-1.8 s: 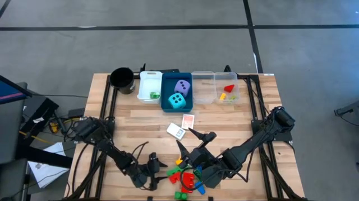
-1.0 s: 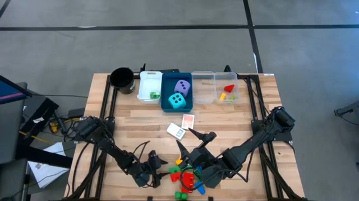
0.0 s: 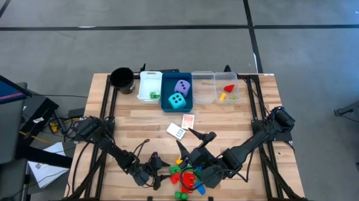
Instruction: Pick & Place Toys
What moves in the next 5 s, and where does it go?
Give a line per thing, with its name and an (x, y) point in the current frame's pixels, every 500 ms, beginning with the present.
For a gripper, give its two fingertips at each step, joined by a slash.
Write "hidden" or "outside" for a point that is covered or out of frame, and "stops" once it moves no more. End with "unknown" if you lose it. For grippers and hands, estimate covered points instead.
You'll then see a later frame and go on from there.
long green brick: (179, 169) (181, 168) (184, 166) (184, 166) (184, 166) (183, 167) (183, 167) (182, 166) (174, 152) (151, 109) (144, 86)
robot's left gripper: (170, 166)/(171, 176) (170, 157)/(172, 166) (171, 163)/(171, 172) (174, 158)/(174, 170) (175, 160)/(175, 172) (176, 162)/(176, 173) (180, 162)/(180, 174) (179, 166)/(179, 172) (173, 150)/(174, 157) (144, 110)/(149, 114) (139, 87)/(144, 90)

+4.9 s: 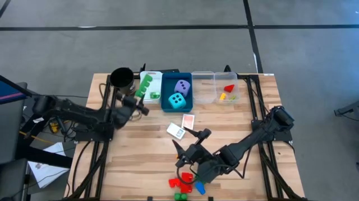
yellow brick: (180, 157) hidden hidden hidden hidden hidden hidden (182, 150) (185, 135) (169, 112) (151, 97)
robot's left gripper: (139, 90)/(144, 93) (139, 84)/(148, 89) (160, 114)/(161, 122) (162, 144)/(159, 155) (170, 148)/(170, 159) (179, 152)/(180, 163) (184, 149)/(186, 159) (185, 150)/(185, 154) (188, 133)/(189, 138) (171, 108)/(174, 112) (148, 94)/(151, 97)

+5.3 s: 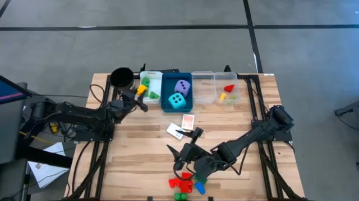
yellow brick: (141, 89) (139, 82) (149, 90) (154, 88) (156, 85) stops
robot's left gripper: (141, 87)/(145, 90) (139, 81)/(143, 83) (139, 79)/(146, 84) (156, 98)/(158, 105) (157, 141)/(153, 150) (157, 151)/(153, 161) (163, 166)/(159, 176) (168, 172)/(164, 183) (173, 179)/(171, 190) (172, 175)/(171, 186) (172, 174)/(171, 184)

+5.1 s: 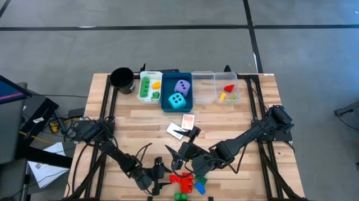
small red brick: (175, 178) (176, 175) (176, 173) hidden (178, 146) stops
robot's left gripper: (172, 173)/(171, 183) (173, 168)/(174, 179) (174, 168)/(174, 177) (174, 172)/(174, 173) (173, 166)/(173, 169) (171, 158)/(172, 168) (169, 156)/(170, 167) (165, 140)/(168, 149) (172, 139)/(174, 149) (177, 141)/(179, 152) (179, 140)/(181, 150)

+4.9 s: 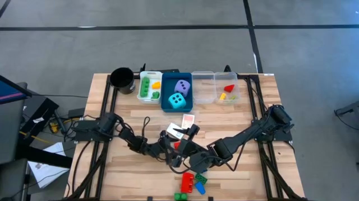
small red brick: (178, 146) (178, 145) (178, 144) (178, 142) (171, 127) (150, 97) (150, 87) (155, 78) stops
robot's left gripper: (178, 140)/(180, 150) (182, 139)/(184, 149) (182, 140)/(184, 146) (182, 141)/(184, 147) (177, 121)/(179, 127) (147, 90)/(152, 93) (146, 83)/(151, 87) (152, 90)/(158, 95) (161, 132)/(158, 141) (157, 146)/(154, 156) (173, 154)/(171, 164)
robot's right gripper: (165, 143)/(173, 129) (165, 143)/(173, 129) (165, 143)/(173, 129) (165, 143)/(173, 129) (165, 143)/(173, 129) (165, 142)/(173, 129) (164, 142)/(172, 128) (164, 141)/(172, 127) (165, 144)/(173, 130) (172, 159)/(180, 145) (171, 151)/(180, 138)

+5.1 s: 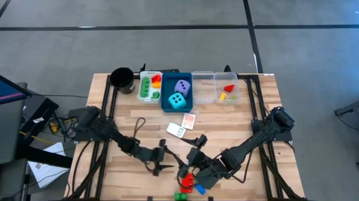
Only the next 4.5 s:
large red brick: (187, 183) (187, 183) (187, 183) (187, 183) (187, 183) (187, 183) (187, 183) (188, 181) (188, 178) (171, 146)
robot's left gripper: (176, 155)/(174, 166) (181, 159)/(179, 169) (183, 164)/(181, 174) (184, 164)/(182, 174) (183, 165)/(181, 174) (185, 166)/(183, 176) (187, 168)/(186, 177) (186, 172)/(186, 173) (186, 167)/(186, 167) (168, 142)/(168, 142)
robot's right gripper: (171, 152)/(180, 139) (172, 154)/(180, 140) (172, 152)/(180, 138) (172, 152)/(180, 138) (172, 151)/(180, 138) (171, 151)/(180, 138) (171, 151)/(180, 138) (171, 152)/(180, 138) (172, 155)/(181, 141) (189, 166)/(198, 152)

